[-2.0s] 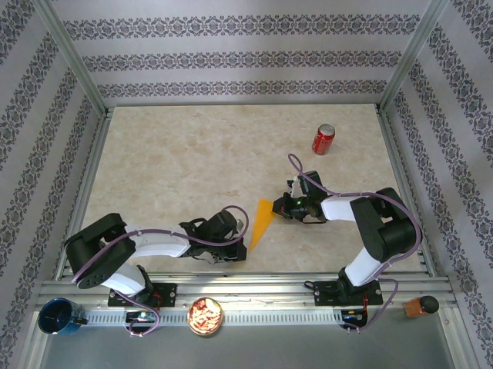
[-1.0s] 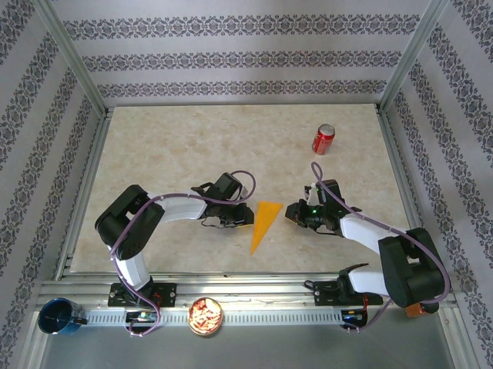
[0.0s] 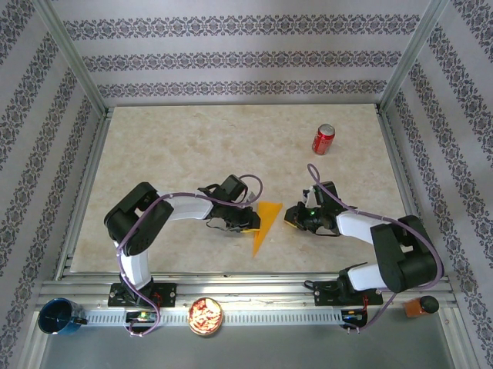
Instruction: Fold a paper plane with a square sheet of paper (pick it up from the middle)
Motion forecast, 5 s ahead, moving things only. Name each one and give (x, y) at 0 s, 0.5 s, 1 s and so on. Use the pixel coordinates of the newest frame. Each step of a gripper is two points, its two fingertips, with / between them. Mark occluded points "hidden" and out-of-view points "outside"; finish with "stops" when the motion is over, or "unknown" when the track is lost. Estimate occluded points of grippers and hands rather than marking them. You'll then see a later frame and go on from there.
orange folded paper plane: (266, 221) (268, 221) (266, 217) (251, 211) stops
robot's left gripper: (255, 230)/(260, 229) (260, 230)/(263, 229) (260, 223)/(260, 223) (246, 218)/(246, 218) (243, 218)/(243, 218) (244, 219)/(246, 219) (243, 220)/(248, 220) (240, 219)/(249, 219) (242, 218)/(248, 218) (245, 221)/(249, 221) (247, 221)/(250, 222)
robot's right gripper: (284, 218)/(286, 220) (282, 220)/(285, 221) (280, 212)/(285, 215) (259, 206)/(266, 210) (253, 212)/(256, 214) stops

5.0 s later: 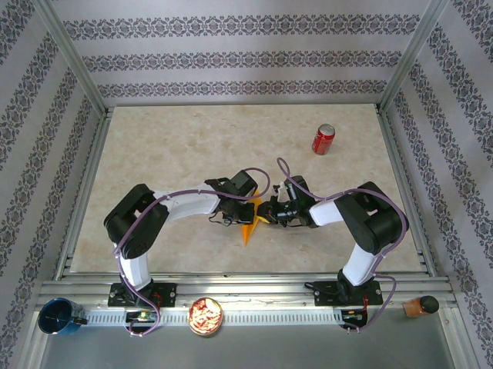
orange folded paper plane: (250, 215) (251, 216) (247, 213) (241, 208) (237, 204) (238, 204) (238, 203) (237, 200) (236, 200) stops
robot's left gripper: (247, 221)/(250, 222) (247, 222)/(249, 222) (247, 221)/(247, 221) (232, 209)/(233, 209) (231, 210)/(234, 210) (231, 210)/(238, 211) (231, 208)/(240, 208) (231, 199)/(244, 198) (215, 190)/(225, 188) (222, 194)/(228, 192) (224, 197)/(224, 197)
robot's right gripper: (254, 214)/(256, 215) (254, 214)/(256, 215) (255, 211)/(259, 214) (271, 204)/(277, 208) (274, 209)/(280, 213) (274, 209)/(280, 213) (279, 208)/(285, 212) (298, 195)/(306, 199) (297, 199)/(305, 203) stops

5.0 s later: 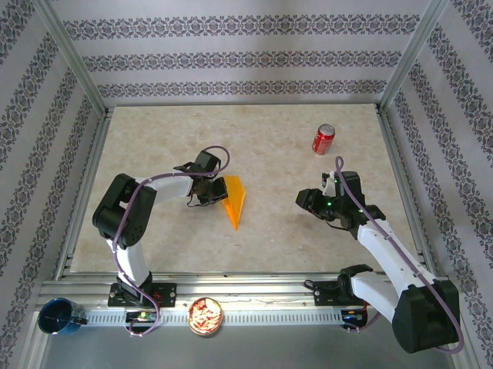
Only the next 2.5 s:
robot's left gripper: (224, 197)/(224, 197) (225, 196)/(226, 195) (220, 191)/(227, 188) (161, 184)/(188, 177) (143, 176)/(170, 175) (139, 179)/(165, 177)
robot's right gripper: (296, 199)/(303, 203) (295, 199)/(303, 204) (297, 198)/(306, 203) (319, 178)/(344, 179) (316, 167)/(339, 166) (318, 166)/(344, 166)

